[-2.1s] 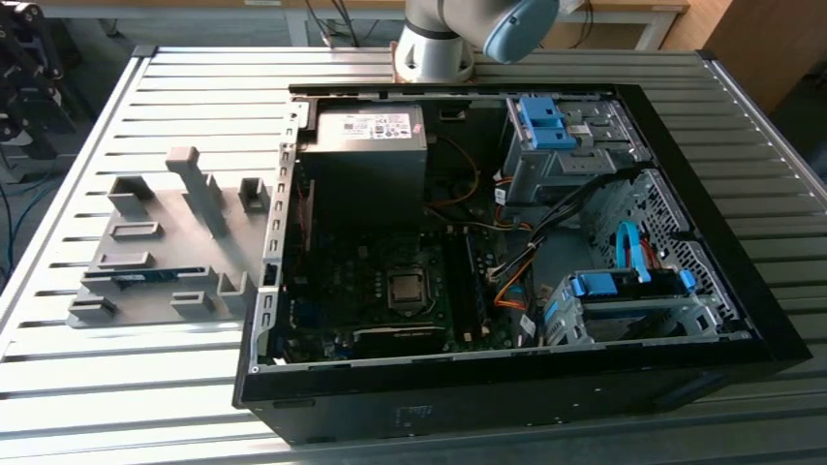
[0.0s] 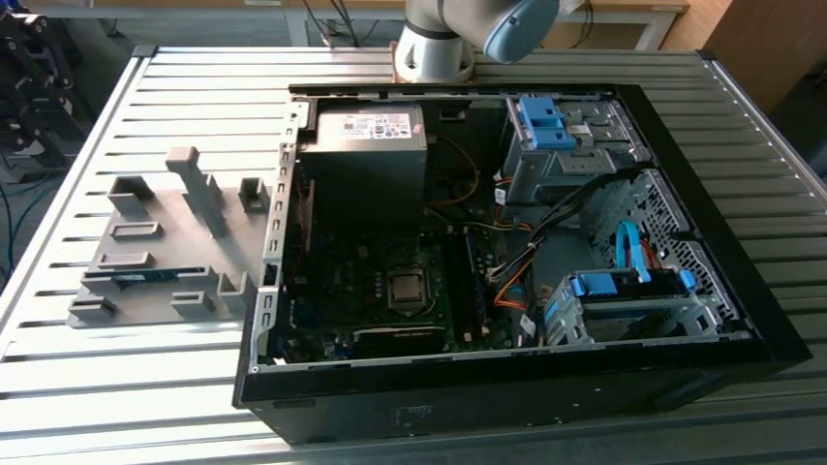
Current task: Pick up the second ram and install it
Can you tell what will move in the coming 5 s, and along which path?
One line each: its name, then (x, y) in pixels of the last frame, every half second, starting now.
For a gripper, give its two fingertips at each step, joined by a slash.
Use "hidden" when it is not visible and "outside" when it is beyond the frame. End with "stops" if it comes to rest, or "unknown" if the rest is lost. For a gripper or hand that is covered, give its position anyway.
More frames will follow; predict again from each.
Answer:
gripper: (77, 141)/(62, 165) (80, 143)/(65, 167) (82, 145)/(67, 170) (84, 148)/(70, 172) (86, 151)/(72, 175) (88, 153)/(73, 177) (89, 155)/(75, 180) (90, 158)/(76, 182) (91, 160)/(77, 185) (92, 163)/(78, 188) (94, 168)/(80, 192)

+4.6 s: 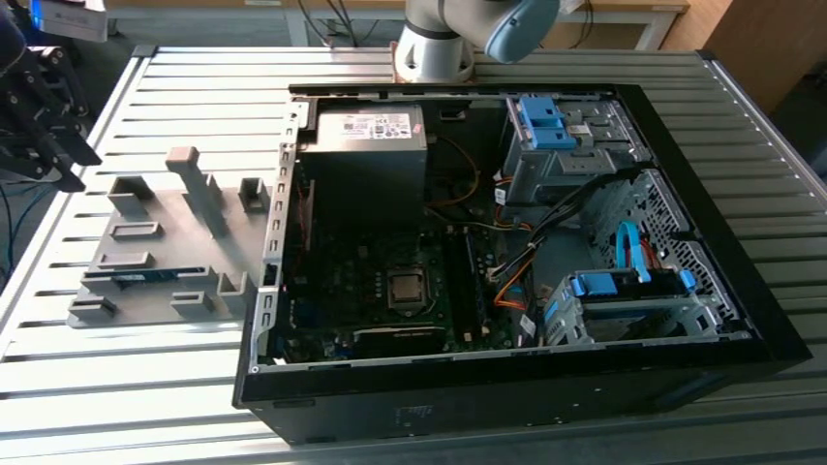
gripper: (92, 164)/(78, 189) (94, 168)/(80, 193) (92, 170)/(78, 195) (91, 171)/(77, 196) (92, 174)/(78, 198) (90, 175)/(76, 200) (92, 178)/(78, 202) (95, 182)/(81, 206) (97, 186)/(83, 210) (99, 190)/(86, 214) (101, 193)/(88, 217)

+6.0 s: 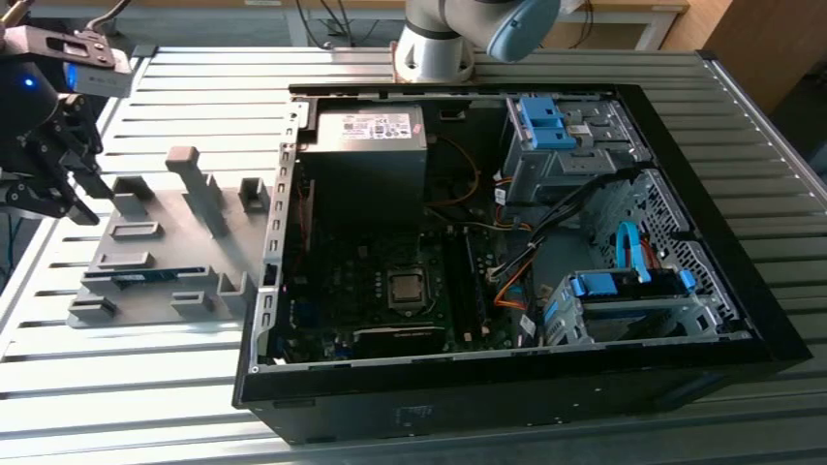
gripper: (105, 198)/(92, 221) (106, 200)/(94, 224) (108, 202)/(96, 226) (110, 204)/(98, 228) (112, 206)/(99, 230) (113, 208)/(101, 232) (114, 210)/(103, 234) (116, 212)/(104, 236) stops

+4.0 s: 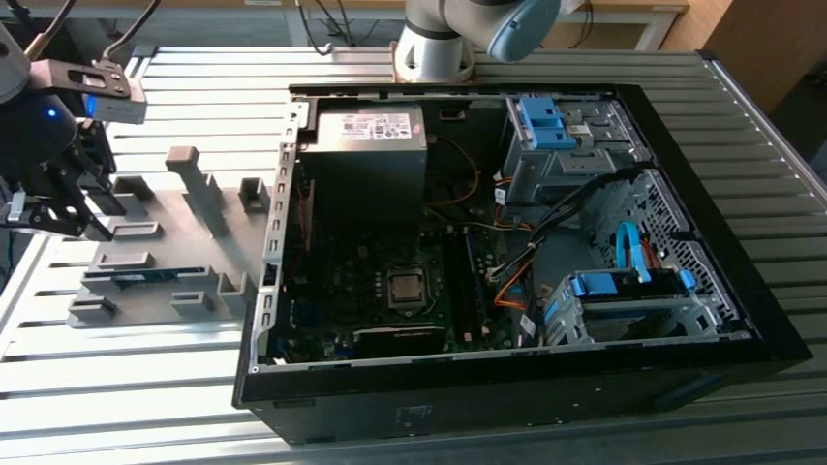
gripper: (117, 214)/(105, 237) (118, 216)/(107, 239) (119, 217)/(108, 241) (121, 219)/(109, 243) (122, 221)/(110, 244) (123, 222)/(112, 245) (124, 225)/(113, 248) (124, 228)/(113, 251) (125, 230)/(114, 254) stops

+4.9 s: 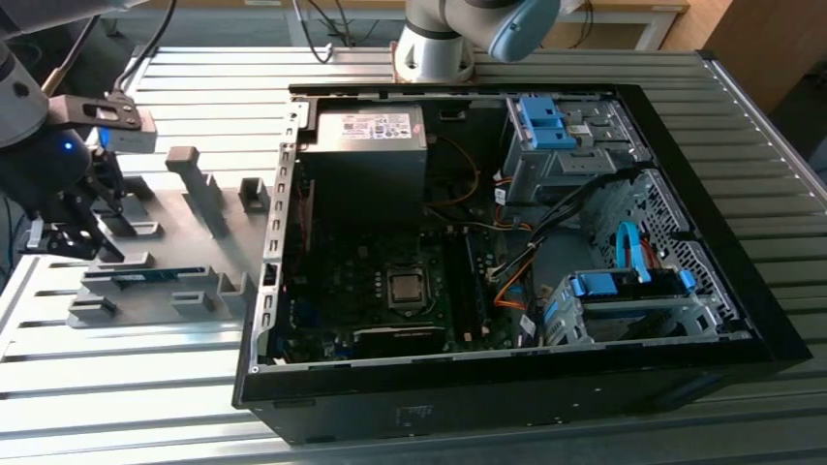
gripper: (128, 235)/(117, 258) (129, 238)/(118, 261) (131, 240)/(120, 263) (132, 242)/(121, 265) (133, 245)/(123, 268) (135, 247)/(125, 270) (137, 249)/(126, 272) (137, 250)/(127, 273) (138, 253)/(128, 276) stops

